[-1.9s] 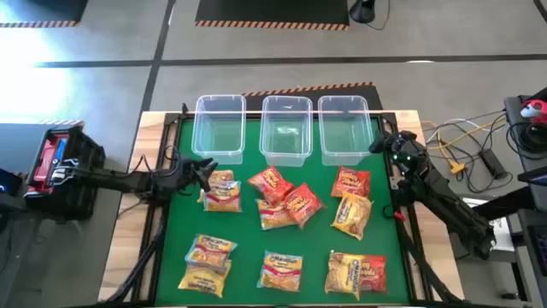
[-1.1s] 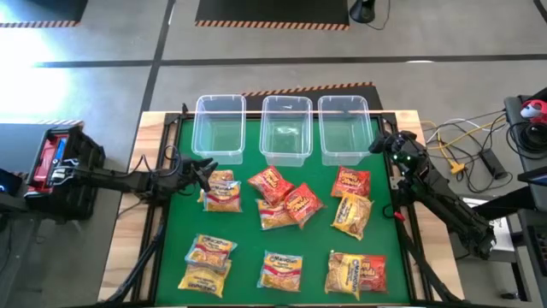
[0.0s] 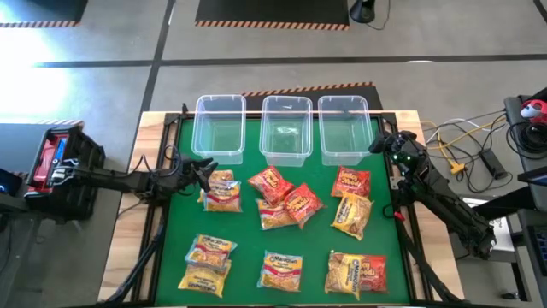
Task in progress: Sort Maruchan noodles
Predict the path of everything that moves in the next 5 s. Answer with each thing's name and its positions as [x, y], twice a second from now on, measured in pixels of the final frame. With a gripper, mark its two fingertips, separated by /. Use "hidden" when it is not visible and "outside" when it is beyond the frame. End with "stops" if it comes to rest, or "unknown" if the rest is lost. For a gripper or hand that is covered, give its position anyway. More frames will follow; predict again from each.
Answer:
robot's left gripper: [214, 159]/[217, 163] [214, 159]/[217, 163] [214, 159]/[217, 163] [214, 159]/[217, 163] [214, 159]/[217, 163] [214, 159]/[217, 161] [220, 164]/[222, 168] [216, 179]/[219, 182] [205, 189]/[210, 193] [199, 184]/[207, 191] [199, 183]/[207, 190]

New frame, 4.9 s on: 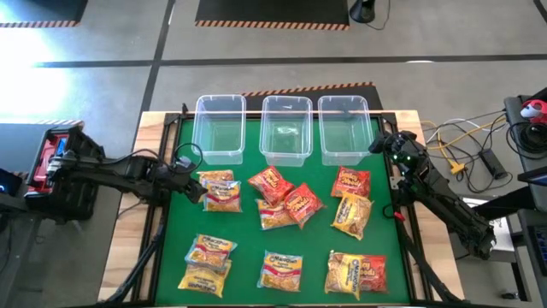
blue-edged Maruchan noodle packet: [222, 196] [222, 196] [222, 196] [226, 198] [226, 200] [227, 203] [227, 199] [226, 167] [225, 131] [222, 108] [219, 102]
robot's left gripper: [199, 183]/[207, 190] [204, 178]/[211, 185] [205, 186]/[213, 190] [215, 190]/[221, 194] [217, 192]/[222, 196] [219, 196]/[220, 197] [222, 193]/[222, 193] [218, 163]/[218, 163] [218, 122]/[218, 122] [213, 102]/[213, 102] [207, 95]/[208, 96]

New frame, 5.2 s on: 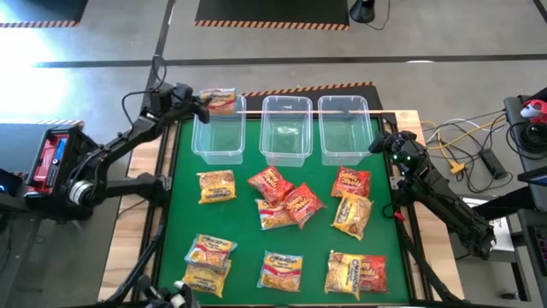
blue-edged Maruchan noodle packet: [218, 102] [226, 110] [224, 109] [222, 109] [222, 110] [224, 113] [225, 116] stops
robot's left gripper: [211, 99]/[212, 99] [220, 104]/[220, 105] [218, 105]/[219, 105] [216, 104]/[219, 106] [216, 105]/[219, 106] [214, 97]/[217, 99] [235, 107]/[238, 110] [249, 139]/[251, 142] [251, 165]/[254, 169] [251, 200]/[254, 207] [260, 223]/[264, 227]

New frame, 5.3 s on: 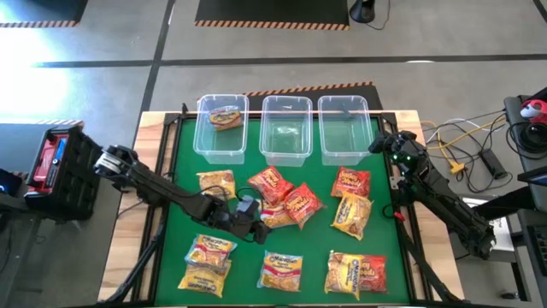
robot's left gripper: [267, 226]/[272, 230] [283, 224]/[289, 227] [287, 223]/[293, 226] [283, 224]/[289, 227] [280, 222]/[286, 225] [273, 217]/[280, 220] [276, 205]/[283, 207] [277, 201]/[284, 204] [277, 194]/[284, 197] [279, 200]/[286, 203] [284, 205]/[291, 208]
robot's right gripper: [375, 134]/[383, 135] [375, 134]/[383, 135] [357, 144]/[361, 145] [353, 150]/[356, 152] [363, 131]/[365, 132] [370, 138]/[370, 139] [360, 122]/[361, 123] [344, 123]/[345, 122] [330, 155]/[332, 153] [322, 185]/[325, 181] [316, 205]/[321, 201]

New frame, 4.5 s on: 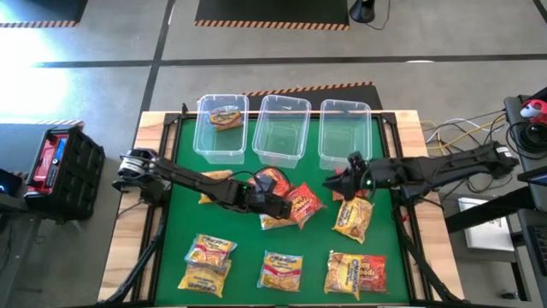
robot's left gripper: [279, 200]/[286, 203] [284, 205]/[291, 208] [285, 206]/[291, 208] [285, 208]/[292, 211] [289, 208]/[296, 211] [290, 205]/[297, 207] [295, 188]/[301, 194] [300, 194]/[305, 200] [300, 197]/[305, 202] [300, 201]/[305, 206] [301, 203]/[307, 210]
robot's right gripper: [322, 185]/[325, 181] [316, 205]/[321, 201] [314, 211]/[319, 207] [315, 214]/[320, 210] [315, 206]/[319, 203] [317, 207]/[321, 204] [317, 205]/[321, 201] [317, 204]/[321, 200] stops

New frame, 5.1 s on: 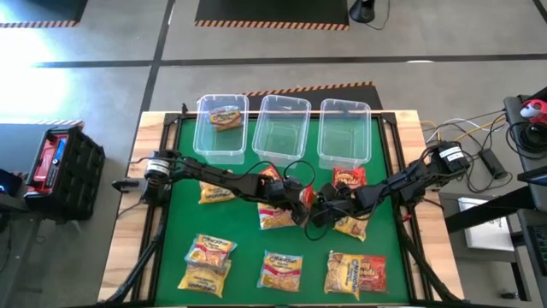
red noodle packet: [305, 202] [303, 206] [301, 208] [301, 209] [302, 211] [304, 202] [305, 172] [294, 129] [285, 109] stops
robot's left gripper: [299, 203]/[305, 210] [300, 204]/[307, 211] [294, 204]/[302, 210] [296, 206]/[301, 209] [298, 208]/[301, 210] [298, 201]/[300, 203] [299, 170]/[302, 173] [284, 120]/[287, 123] [275, 107]/[276, 110] [276, 114]/[276, 118] [279, 116]/[279, 119]
robot's right gripper: [313, 204]/[317, 199] [314, 204]/[317, 200] [314, 204]/[318, 200] [314, 205]/[318, 201] [320, 214]/[323, 209] [326, 213]/[328, 209] [328, 213]/[330, 208] [328, 208]/[330, 203] stops

